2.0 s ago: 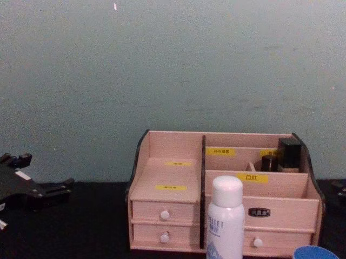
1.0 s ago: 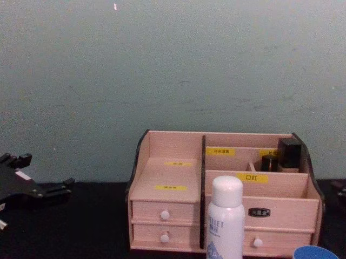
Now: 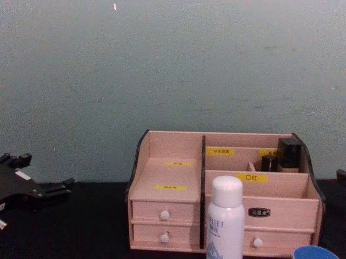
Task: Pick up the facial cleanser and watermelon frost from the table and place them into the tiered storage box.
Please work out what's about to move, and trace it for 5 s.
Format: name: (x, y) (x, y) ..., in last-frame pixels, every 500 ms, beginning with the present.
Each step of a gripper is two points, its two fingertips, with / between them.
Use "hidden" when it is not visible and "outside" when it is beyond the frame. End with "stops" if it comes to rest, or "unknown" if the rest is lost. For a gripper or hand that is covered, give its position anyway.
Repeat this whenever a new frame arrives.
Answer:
white spray bottle: (226, 228) (226, 228) (226, 228) (226, 228) (226, 228) (226, 228) (226, 228) (226, 228) (226, 227) (227, 226) (229, 204)
robot's right gripper: (342, 176)/outside (316, 207)/(345, 175) (279, 237)/(302, 200) (246, 235)/(269, 199) (222, 232)/(246, 199) (208, 237)/(233, 206) (208, 236)/(233, 207) (209, 235)/(234, 207) (210, 233)/(232, 209) (213, 229)/(228, 212) (215, 221)/(230, 203)

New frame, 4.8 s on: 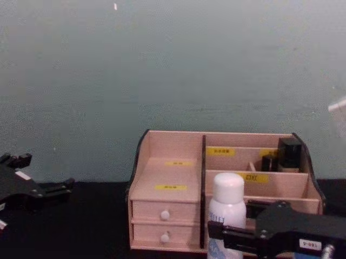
white spray bottle: (227, 224) (231, 180) (236, 136) (238, 111) (236, 123) (234, 136) (234, 143) (235, 145) (232, 153) stops
robot's right gripper: (213, 228)/(228, 211) (225, 182)/(240, 166) (230, 106)/(248, 96) (223, 107)/(241, 97) (219, 122)/(237, 112) (220, 134)/(237, 125) (223, 140)/(241, 131) (223, 140)/(240, 131) (218, 143)/(245, 129) (220, 136)/(250, 120) (248, 124)/(279, 106)

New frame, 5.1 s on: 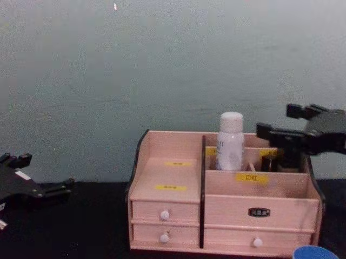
robot's right gripper: (260, 130)/(289, 110) (305, 175)/(328, 148) (326, 235)/(344, 202) outside/(340, 229) outside/(335, 244) outside/(332, 249) outside/(328, 251) outside/(327, 252) outside/(327, 252) outside/(326, 253) outside/(324, 255)

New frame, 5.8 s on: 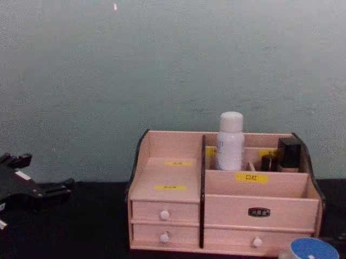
clear jar with blue lid: (309, 256) (288, 244) (247, 203) (211, 178) (187, 164) (177, 157) (172, 158) (171, 160) (170, 163) stops
robot's right gripper: outside/(322, 247) (292, 246)/(303, 223) (249, 201)/(260, 180) (206, 172)/(221, 155) (181, 155)/(198, 141) (168, 150)/(187, 138) (163, 153)/(182, 142) (163, 154)/(182, 144) (159, 155)/(185, 141) (161, 149)/(188, 135) (189, 158)/(215, 139)

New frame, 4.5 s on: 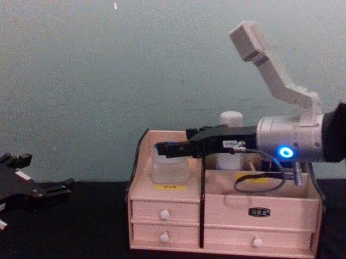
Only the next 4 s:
robot's right gripper: (161, 149)/(188, 135) (189, 158)/(215, 139) (282, 164)/(308, 141) outside outside stops

